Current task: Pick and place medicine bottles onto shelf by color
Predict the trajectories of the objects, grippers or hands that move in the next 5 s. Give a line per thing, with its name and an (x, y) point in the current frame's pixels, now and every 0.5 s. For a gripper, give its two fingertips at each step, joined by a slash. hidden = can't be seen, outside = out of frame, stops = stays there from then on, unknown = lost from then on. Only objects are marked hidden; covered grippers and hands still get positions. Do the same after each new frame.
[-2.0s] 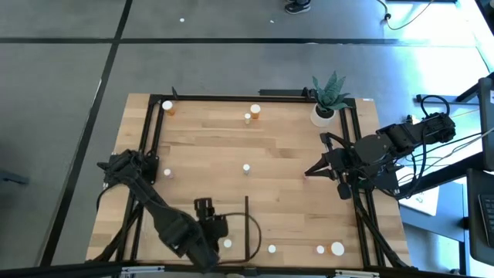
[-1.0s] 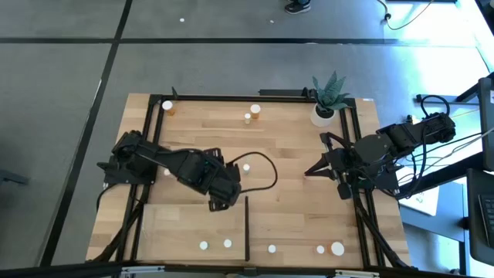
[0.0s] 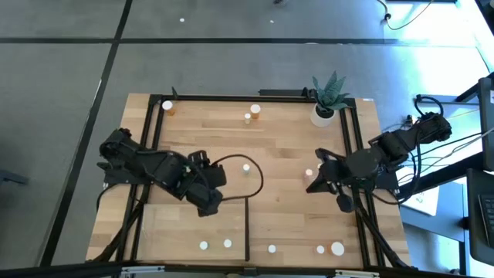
robot's left gripper: (213, 173)/(218, 193) (210, 175)/(215, 194) (210, 175)/(215, 193) (209, 175)/(214, 194) (184, 163)/(192, 180) (166, 167)/(177, 180) stops
robot's right gripper: (307, 192)/(307, 191) (306, 185)/(306, 184) (304, 183)/(304, 182) (305, 188)/(303, 175) stops

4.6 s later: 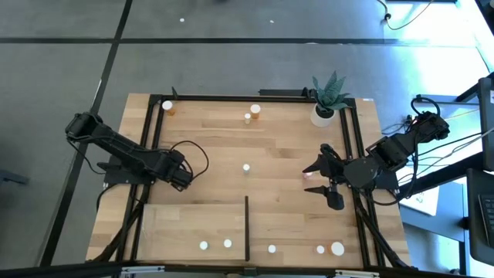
robot's left gripper: (164, 169)/(176, 178) (165, 169)/(177, 177) (166, 171)/(175, 177) (168, 172)/(173, 176) (171, 174)/(174, 177) (182, 192)/(184, 197) (182, 225)/(183, 231) (178, 244)/(180, 250) (179, 241)/(180, 247) stops

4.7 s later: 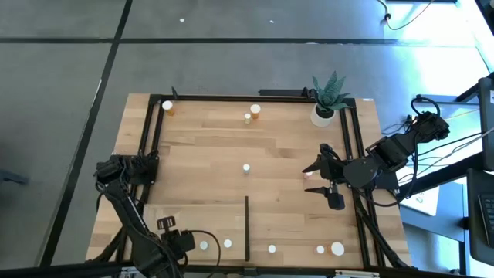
robot's left gripper: (178, 240)/(180, 246) (179, 239)/(180, 246) (178, 238)/(180, 248) (178, 237)/(180, 248) (178, 237)/(180, 248) (183, 235)/(185, 246) (198, 202)/(202, 212) (190, 145)/(198, 152) (175, 129)/(184, 132) stops
robot's right gripper: (305, 190)/(303, 173) (305, 190)/(303, 173) (305, 190)/(303, 173) (305, 190)/(303, 173) (305, 190)/(303, 173) (305, 190)/(303, 172) (302, 184)/(302, 166) (302, 182)/(303, 165) (298, 168)/(302, 151) (290, 159)/(294, 143) (277, 148)/(283, 134)

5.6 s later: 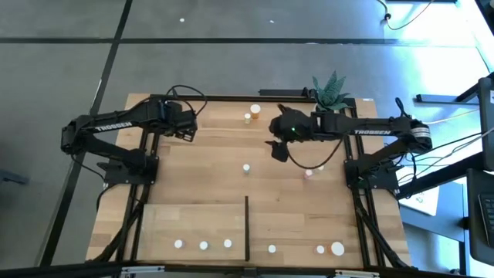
robot's left gripper: (171, 126)/(180, 129) (172, 125)/(181, 128) (180, 133)/(189, 135) (182, 131)/(190, 131) (173, 128)/(181, 127) (171, 129)/(181, 127) (169, 131)/(185, 127) (168, 127)/(183, 124) (161, 125)/(175, 121) (165, 122)/(179, 119) (161, 121)/(175, 116)

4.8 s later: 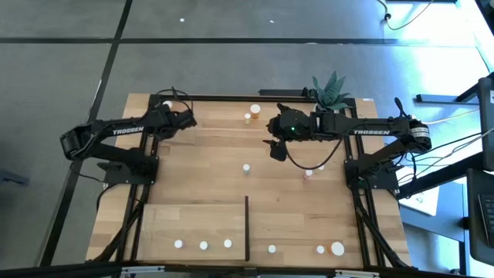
robot's left gripper: (163, 122)/(177, 117) (162, 118)/(176, 114) (157, 116)/(172, 111) (160, 113)/(174, 109) stops

